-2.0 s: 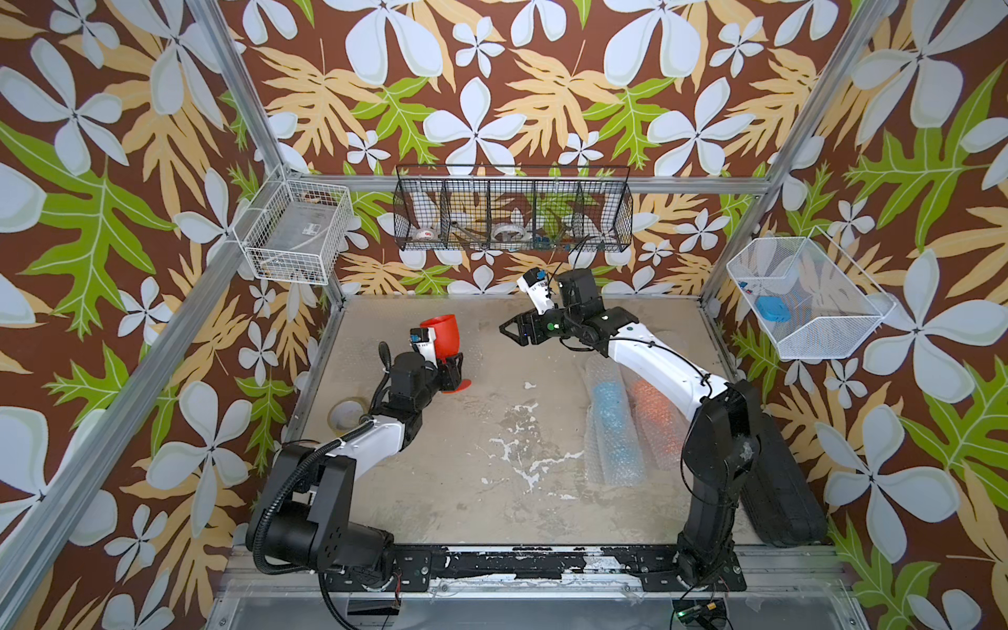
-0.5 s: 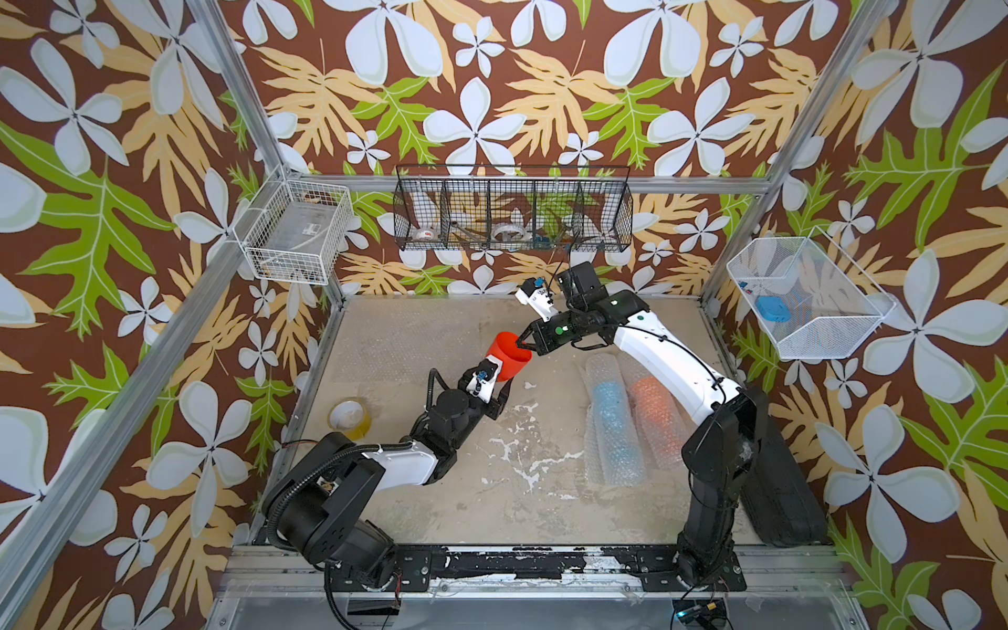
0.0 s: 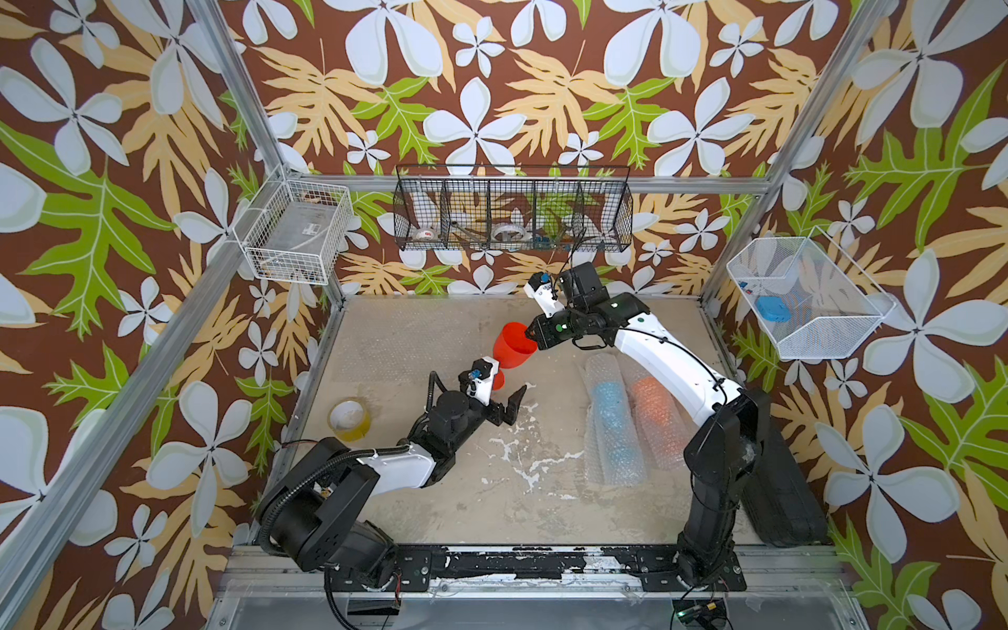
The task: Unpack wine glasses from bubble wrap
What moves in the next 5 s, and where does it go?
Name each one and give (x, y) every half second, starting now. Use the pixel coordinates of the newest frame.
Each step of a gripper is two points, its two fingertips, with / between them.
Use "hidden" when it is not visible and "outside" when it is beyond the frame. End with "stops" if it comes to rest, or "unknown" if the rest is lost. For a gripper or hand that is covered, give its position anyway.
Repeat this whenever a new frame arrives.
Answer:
red wine glass: (509, 351) (503, 312) stops
robot's left gripper: (490, 368)/(524, 387) (466, 368)/(500, 377) (448, 372)/(477, 369) (450, 374)/(478, 371) (451, 373)/(479, 370) (451, 373)/(479, 370) (450, 375)/(479, 371) (452, 380)/(480, 374) (459, 390)/(484, 384) (475, 399)/(496, 396) (494, 410)/(507, 407)
robot's right gripper: (525, 335)/(526, 335) (519, 294)/(520, 294) (522, 298)/(523, 298) (522, 299)/(523, 299) (517, 301)/(523, 300) (512, 299)/(522, 296) (514, 291)/(525, 287) (529, 330)/(541, 326) (571, 388)/(585, 384) (616, 400)/(638, 401) (611, 406)/(636, 407)

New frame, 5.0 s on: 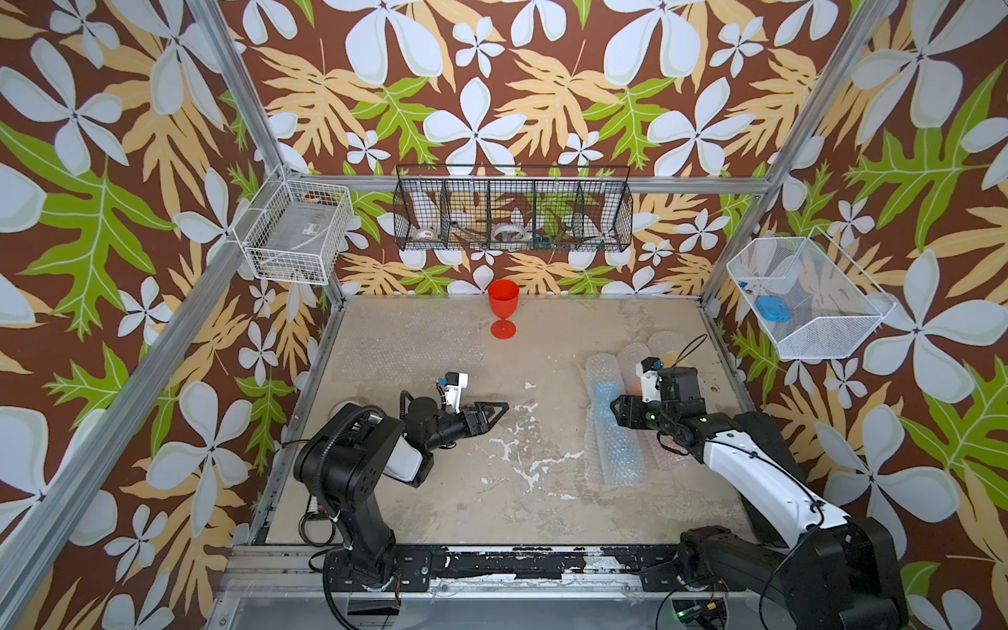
blue wine glass: (614, 425) (614, 424) (608, 421) (602, 423) (596, 425) (591, 427) (589, 427) (587, 427) stops
clear bubble wrap sheet: (614, 422) (614, 422) (608, 421) (601, 423) (594, 425) (589, 427) (587, 427) (586, 427) stops
robot's left gripper: (494, 410)/(507, 407) (495, 407)/(508, 403) (494, 406)/(514, 405) (511, 410)/(532, 411) (539, 409)/(557, 410) (552, 405)/(571, 409) (553, 409)/(572, 413) (552, 413)/(565, 416) stops
robot's right gripper: (611, 406)/(636, 407) (603, 410)/(627, 411) (597, 409)/(621, 410) (589, 410)/(609, 411) (582, 415)/(601, 417) stops

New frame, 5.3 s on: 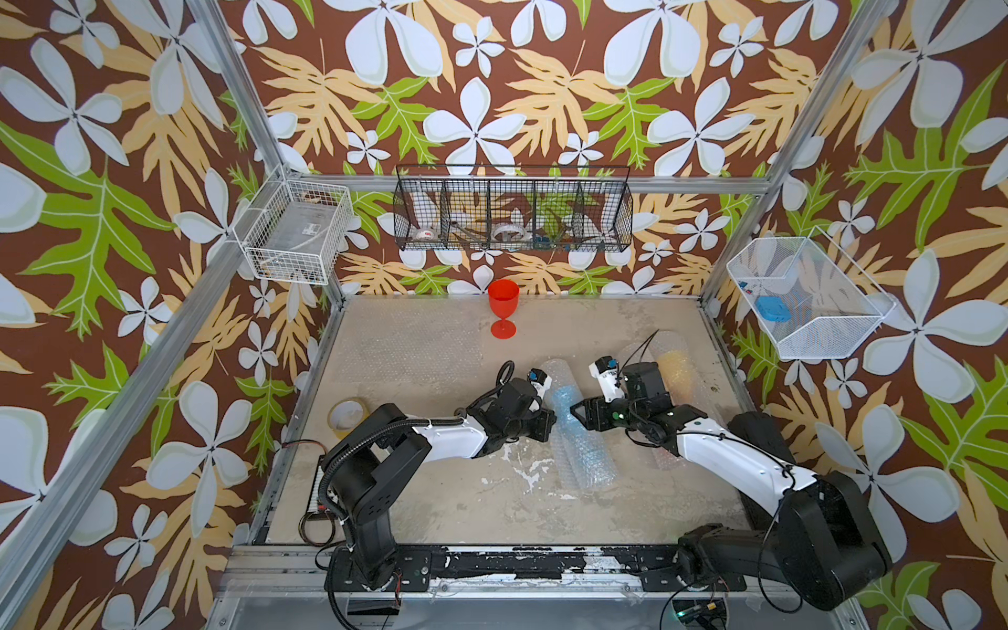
robot's right gripper: (571, 410)/(590, 406) (561, 414)/(578, 407) stops

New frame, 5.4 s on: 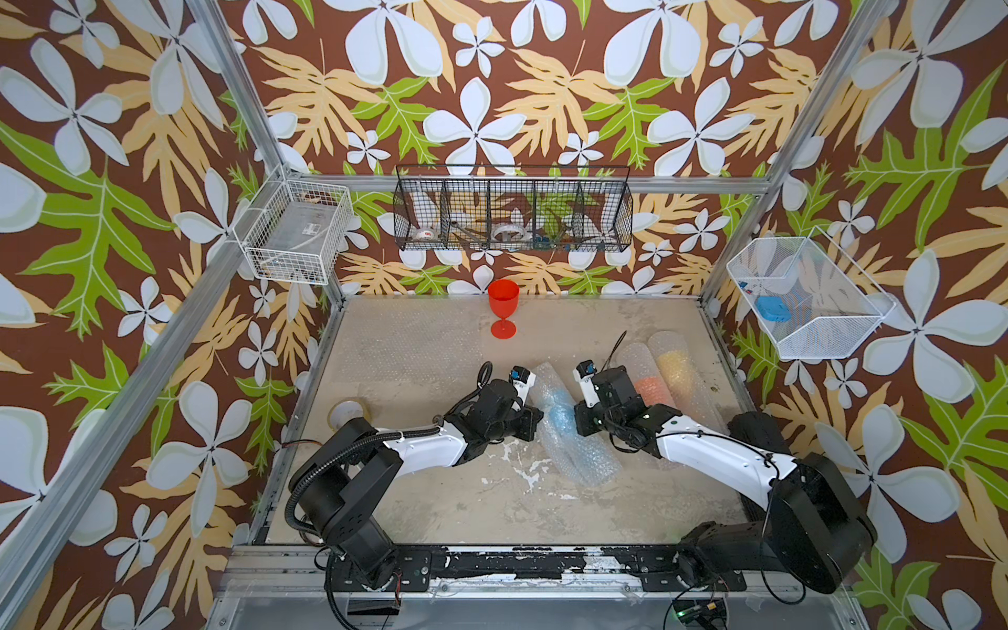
blue wine glass: (572, 427) (572, 427) (572, 427) (570, 427) (569, 428) (570, 427) (571, 426) (568, 428) (564, 430) (517, 430) (465, 433)
clear bubble wrap sheet: (570, 430) (569, 431) (569, 431) (567, 432) (563, 433) (558, 431) (553, 428) (549, 430) (543, 432) (493, 432) (447, 436)
robot's left gripper: (540, 414)/(541, 414) (536, 413)/(536, 413) (533, 412)/(534, 412) (528, 413)/(529, 413) (525, 414)/(526, 414) (517, 413)/(518, 413) (514, 414)/(515, 414) (514, 412)/(515, 412) (507, 410)/(508, 410) (453, 413)/(454, 412) (401, 420)/(402, 419)
robot's right gripper: (577, 409)/(578, 409) (580, 408)/(580, 408) (582, 409)/(582, 408) (582, 409)/(582, 409) (582, 410)/(583, 410) (589, 412)/(589, 412) (584, 412)/(593, 410) (566, 414)/(585, 408) (557, 425)/(579, 418) (517, 437)/(537, 428) (464, 451)/(482, 439)

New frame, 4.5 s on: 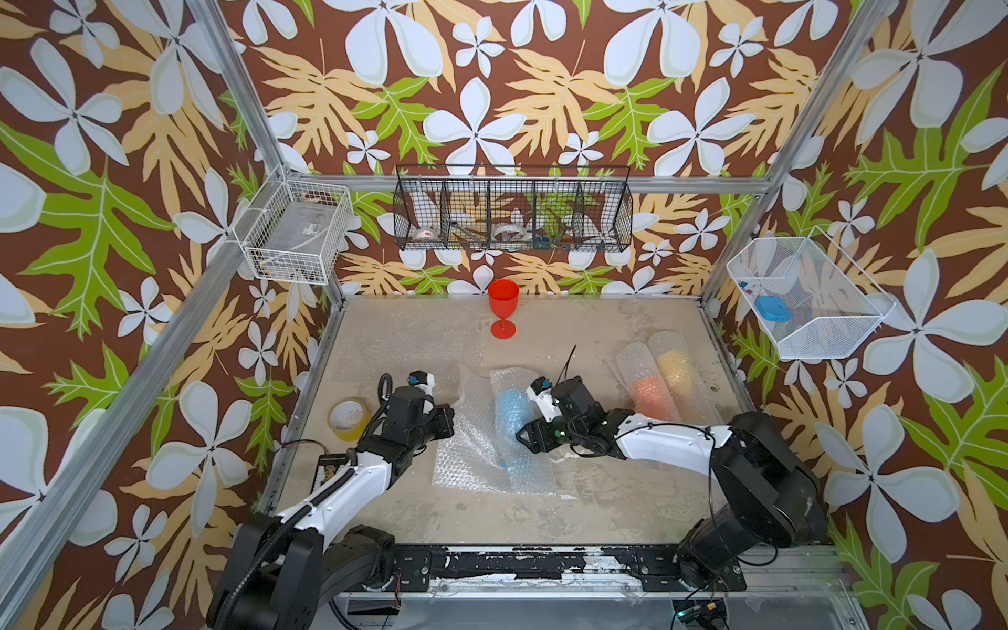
blue wine glass: (517, 430) (465, 433) (436, 441) (427, 443) stops
clear bubble wrap sheet: (493, 432) (447, 436) (418, 444) (410, 446) (406, 446) (409, 447) (412, 446) (413, 446) (419, 448) (430, 449) (435, 449)
robot's left gripper: (453, 413)/(454, 412) (401, 420)/(402, 419) (371, 431)/(372, 430) (355, 436)/(368, 423) (359, 416)/(381, 398) (379, 414)/(400, 400) (389, 419)/(412, 404) (405, 420)/(424, 405) (440, 420)/(457, 408) (476, 413)/(497, 403) (462, 391)/(494, 384)
robot's right gripper: (517, 437)/(537, 428) (464, 451)/(482, 439) (443, 467)/(460, 454) (451, 468)/(468, 455) (442, 491)/(457, 477) (433, 499)/(447, 486) (462, 482)/(477, 468) (480, 465)/(496, 454) (504, 444)/(521, 436) (525, 430)/(542, 424) (533, 420)/(551, 414)

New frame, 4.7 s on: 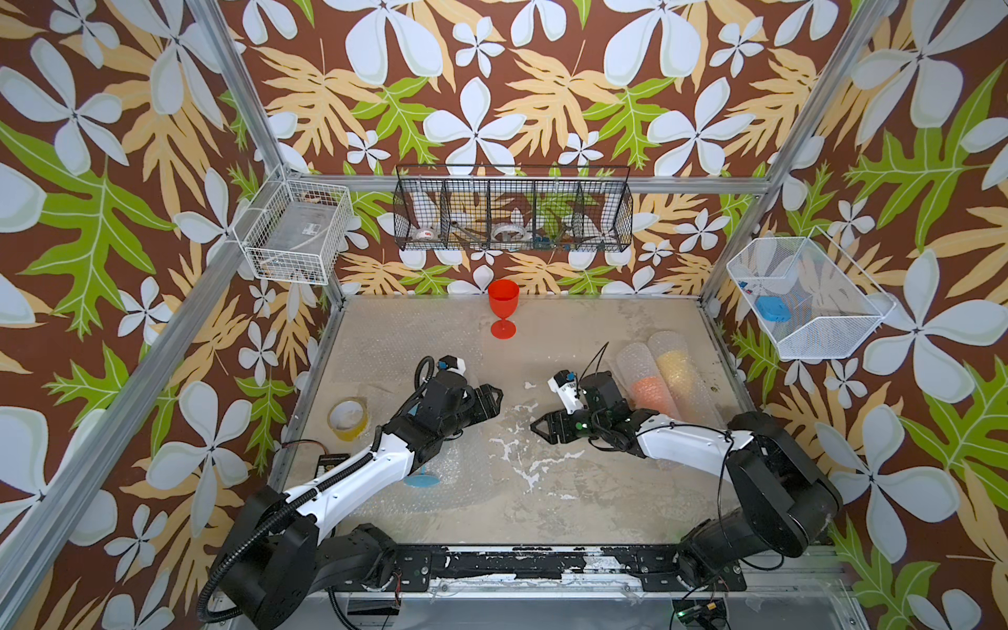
blue wine glass: (424, 446) (425, 446) (428, 446) (430, 446) (428, 446) (426, 446) (425, 446) (427, 440) (431, 416) (461, 416) (476, 414)
robot's left gripper: (476, 403)/(501, 394) (443, 392)/(475, 384) (411, 417)/(440, 402) (414, 421)/(443, 407) (414, 416)/(447, 401) (408, 429)/(446, 418) (412, 432)/(447, 425) (414, 426)/(445, 419) (416, 397)/(447, 391) (456, 395)/(482, 399) (472, 392)/(497, 407)
robot's right gripper: (531, 428)/(549, 423) (526, 417)/(543, 409) (460, 429)/(471, 415) (481, 450)/(494, 440) (481, 457)/(494, 448) (479, 456)/(493, 446) (479, 455)/(492, 446) (479, 454)/(492, 444) (476, 437)/(489, 428) (510, 387)/(524, 381) (507, 378)/(519, 371)

